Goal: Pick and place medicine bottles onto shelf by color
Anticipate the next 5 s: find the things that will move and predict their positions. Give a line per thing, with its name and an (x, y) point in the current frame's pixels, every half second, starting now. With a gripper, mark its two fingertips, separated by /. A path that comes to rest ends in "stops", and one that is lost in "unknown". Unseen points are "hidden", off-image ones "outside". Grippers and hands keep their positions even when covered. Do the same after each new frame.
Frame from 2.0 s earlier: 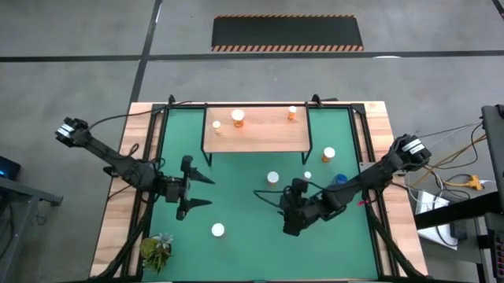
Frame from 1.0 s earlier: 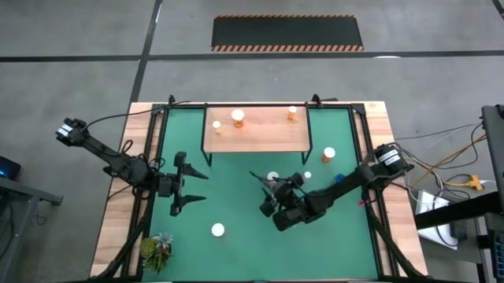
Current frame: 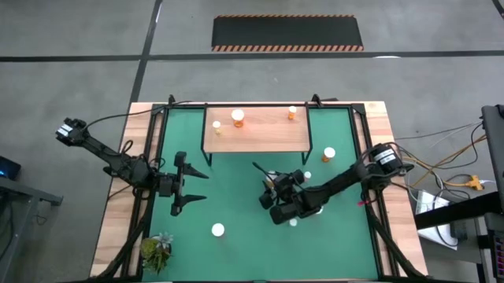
large orange medicine bottle: (272, 179) (271, 179) (271, 179) (270, 179) (265, 182) (249, 196) (238, 173) (238, 148) (239, 141) stops
robot's right gripper: (263, 181)/(274, 173) (266, 179)/(278, 171) (265, 181)/(276, 174) (267, 179)/(274, 174) (262, 186)/(268, 179) (248, 209)/(250, 199) (236, 167)/(240, 158) (233, 148)/(239, 141) (236, 141)/(242, 135) stops

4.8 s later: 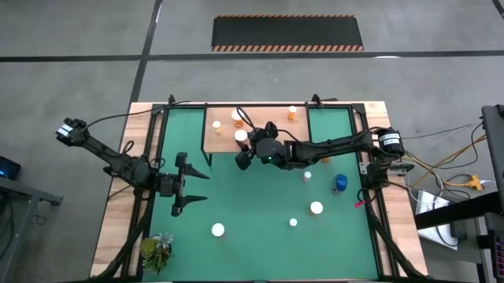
robot's left gripper: (209, 179)/(207, 196) (209, 179)/(207, 196) (209, 179)/(207, 196) (209, 179)/(207, 196) (209, 179)/(207, 196) (209, 179)/(207, 197) (209, 179)/(207, 197) (212, 180)/(209, 198) (226, 190)/(224, 208) stops
robot's right gripper: (238, 139)/(244, 133) (237, 141)/(246, 132) (239, 145)/(247, 135) (251, 138)/(252, 137) (246, 140)/(246, 140) (246, 138)/(246, 138) (256, 166)/(256, 166) (271, 208)/(271, 208) (281, 224)/(281, 224) (294, 221)/(293, 219) (300, 234)/(297, 220)

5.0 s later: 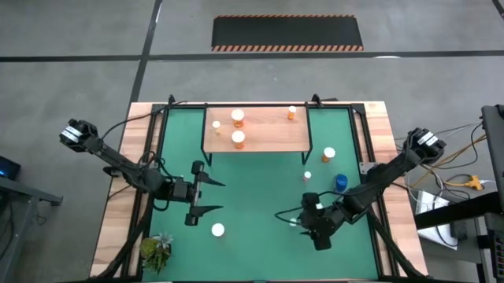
small yellow medicine bottle: (292, 223) (292, 223) (291, 224) (276, 214) (259, 201) (256, 196) (245, 184) (230, 166) (219, 150) (218, 141) (217, 144)
robot's left gripper: (225, 186)/(223, 205) (224, 186)/(222, 205) (224, 186)/(222, 205) (238, 193)/(237, 211) (249, 196)/(249, 213) (256, 194)/(256, 211) (229, 169)/(232, 185) (202, 140)/(210, 155) (194, 134)/(203, 149) stops
robot's right gripper: (300, 234)/(297, 220) (292, 233)/(290, 221) (290, 228)/(290, 223) (274, 216)/(274, 211) (259, 204)/(259, 197) (256, 201)/(256, 194) (247, 186)/(247, 179) (226, 165)/(226, 159) (218, 148)/(218, 142) (217, 143)/(218, 138) (215, 145)/(217, 137)

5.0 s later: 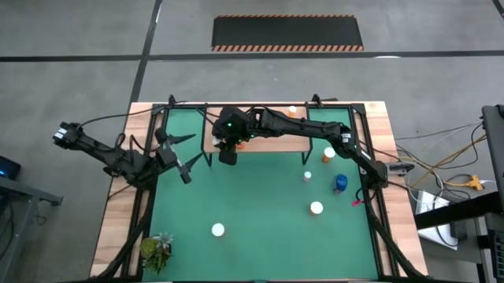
robot's left gripper: (196, 135)/(204, 150) (196, 135)/(204, 150) (197, 136)/(205, 151) (210, 150)/(214, 168) (217, 155)/(221, 172) stops
robot's right gripper: (215, 145)/(217, 137) (216, 143)/(217, 133) (222, 142)/(224, 133) (258, 184)/(257, 176) (291, 197)/(295, 188) (306, 190)/(315, 181) (307, 184)/(316, 176) (302, 178)/(312, 171) (301, 178)/(309, 173) (303, 178)/(307, 175) (292, 203)/(294, 198)

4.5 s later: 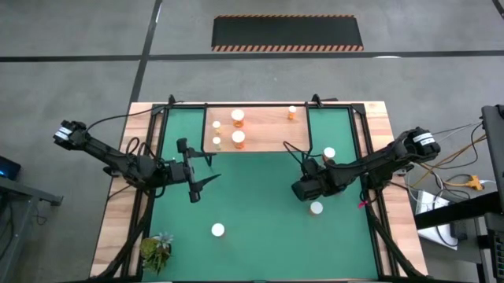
robot's left gripper: (217, 155)/(221, 172) (217, 155)/(221, 173) (217, 155)/(221, 173) (217, 155)/(221, 173) (217, 155)/(221, 173) (217, 155)/(221, 173) (217, 155)/(221, 173) (217, 155)/(221, 173) (217, 155)/(221, 173) (217, 155)/(221, 173) (213, 200)/(205, 219)
robot's right gripper: (303, 178)/(307, 175) (292, 203)/(294, 198) (268, 170)/(270, 164) (257, 133)/(260, 128) (253, 125)/(256, 120) (257, 122)/(259, 118) (255, 122)/(258, 118) (254, 125)/(257, 121) (254, 125)/(256, 120) (254, 124)/(259, 116) (250, 145)/(252, 137)

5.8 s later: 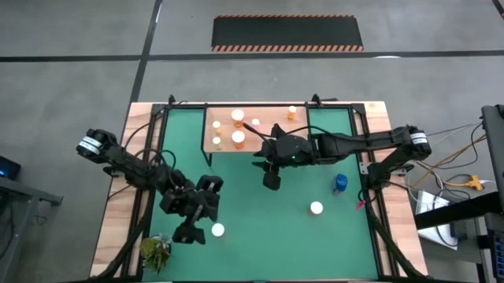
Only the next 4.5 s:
large orange medicine bottle: (315, 209) (315, 209) (315, 209) hidden (315, 209) (315, 209) (315, 209) (315, 210) (309, 212) (291, 185)
robot's left gripper: (214, 223)/(204, 243) (222, 217)/(213, 238) (237, 173)/(237, 192) (235, 175)/(236, 194) (236, 177)/(236, 196) (235, 176)/(235, 195) (235, 176)/(235, 195) (235, 176)/(235, 195) (233, 174)/(233, 193) (229, 173)/(230, 192)
robot's right gripper: (252, 162)/(254, 156) (254, 164)/(255, 158) (295, 187)/(297, 182) (315, 213)/(318, 199) (315, 221)/(316, 206) (315, 219)/(316, 204) (315, 215)/(316, 201) (313, 214)/(314, 204) (308, 217)/(310, 206) (286, 193)/(289, 181)

